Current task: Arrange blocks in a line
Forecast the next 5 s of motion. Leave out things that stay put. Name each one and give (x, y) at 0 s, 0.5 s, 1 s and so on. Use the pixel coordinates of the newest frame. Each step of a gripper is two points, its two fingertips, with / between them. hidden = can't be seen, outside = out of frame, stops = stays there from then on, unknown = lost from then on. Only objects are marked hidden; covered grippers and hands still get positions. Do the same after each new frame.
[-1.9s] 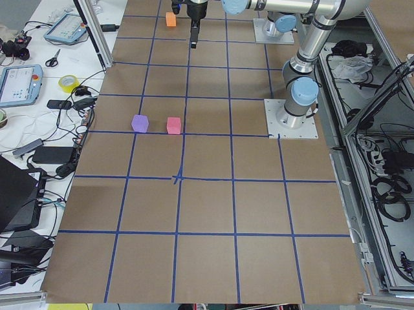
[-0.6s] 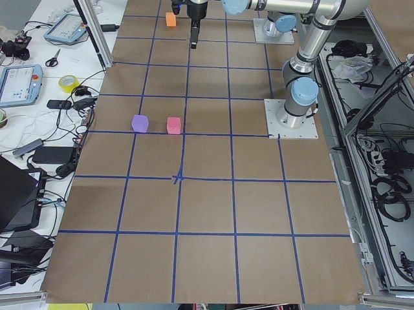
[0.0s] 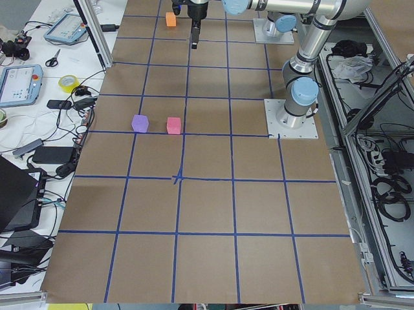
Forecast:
orange block: (171, 19) (171, 19) (171, 19) (171, 19) (171, 19) (171, 19) (171, 19) (170, 19) (167, 25) (164, 36) (161, 48)
robot's left gripper: (194, 49)/(195, 37) (195, 51)/(196, 38) (196, 51)/(196, 38) (196, 51)/(196, 38) (195, 51)/(196, 38) (195, 51)/(196, 38) (193, 51)/(193, 39) (192, 52)/(193, 39) (191, 53)/(192, 40) (191, 53)/(192, 41) (190, 57)/(191, 44)
robot's right gripper: outside outside outside outside (171, 12)/(173, 5) (170, 21)/(171, 14) (170, 24)/(171, 17) (170, 24)/(170, 19) (166, 22)/(166, 17) (162, 33)/(161, 27) (160, 53)/(160, 47)

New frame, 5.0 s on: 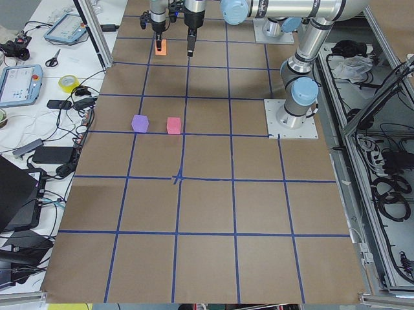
orange block: (160, 47) (163, 57) (166, 66) (166, 66) (166, 66) (166, 66) (166, 66) (166, 66) (166, 66) (164, 65) (162, 63)
robot's left gripper: (190, 56)/(191, 44) (188, 62)/(190, 49) (189, 67)/(191, 54) (189, 68)/(191, 54) (186, 67)/(189, 54) (174, 58)/(176, 45) (168, 57)/(169, 45) (163, 62)/(163, 50) (164, 66)/(162, 54) (165, 71)/(163, 59) (164, 70)/(163, 63)
robot's right gripper: (160, 52)/(160, 46) (163, 66)/(164, 59) (165, 71)/(166, 64) (165, 70)/(166, 61) (169, 38)/(170, 28) (190, 7)/outside outside stops

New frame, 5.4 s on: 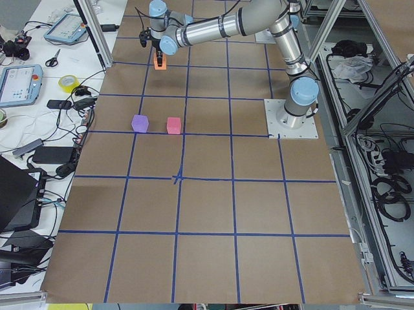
orange block: (160, 61) (152, 78) (152, 94) (152, 109) (153, 113) (154, 116) (155, 119) (156, 123) (157, 124) (159, 124) (160, 125)
robot's left gripper: (159, 67)/(159, 60) (152, 83)/(152, 75) (148, 103)/(150, 96) (150, 115)/(152, 106) (148, 119)/(150, 111) (151, 122)/(152, 114) (152, 123)/(154, 115) (154, 129)/(156, 120) (155, 129)/(156, 121) (159, 130)/(159, 121) (160, 130)/(161, 122)

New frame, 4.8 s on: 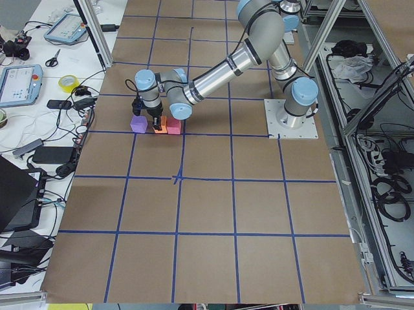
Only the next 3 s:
robot's left gripper: (160, 130)/(160, 122) (159, 130)/(160, 121) (154, 129)/(156, 118) (155, 106)/(158, 96) (160, 80)/(164, 70) (173, 46)/(178, 38) (183, 35)/(188, 27)

